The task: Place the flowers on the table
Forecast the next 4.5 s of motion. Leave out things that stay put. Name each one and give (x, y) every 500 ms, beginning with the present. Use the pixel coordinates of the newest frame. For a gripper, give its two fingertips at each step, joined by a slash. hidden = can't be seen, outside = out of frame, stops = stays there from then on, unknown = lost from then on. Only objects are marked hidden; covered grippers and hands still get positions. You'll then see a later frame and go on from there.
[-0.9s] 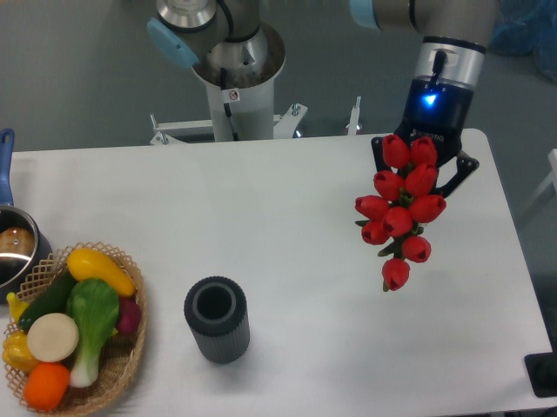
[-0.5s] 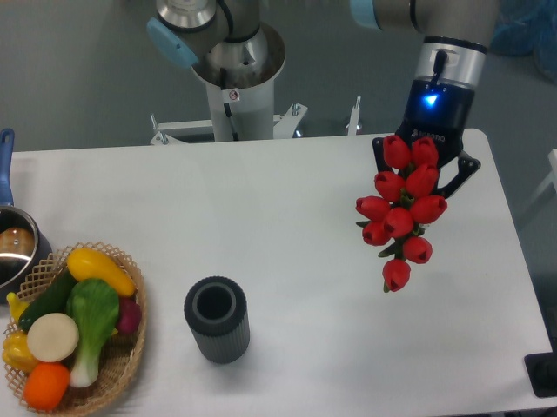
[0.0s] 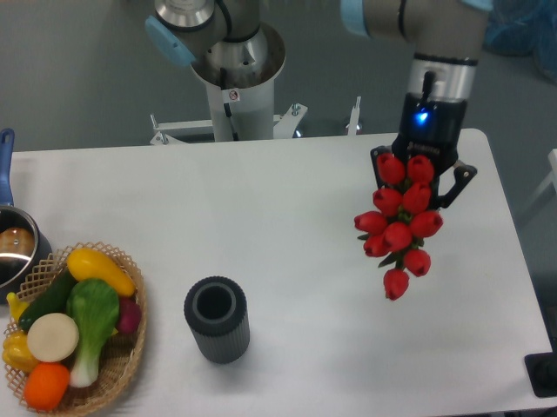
red tulip bouquet: (404, 216) (371, 253) (347, 270) (335, 273) (330, 275) (330, 276) (330, 277) (328, 275) (325, 273) (322, 270)
gripper: (426, 225)/(401, 218) (387, 258)/(367, 249) (362, 277)/(345, 266) (349, 278)/(333, 267) (345, 282)/(325, 266) (351, 284)/(328, 266) (359, 285)/(328, 260) (395, 276)/(355, 249) (434, 235)/(383, 217) (471, 193)/(411, 188)

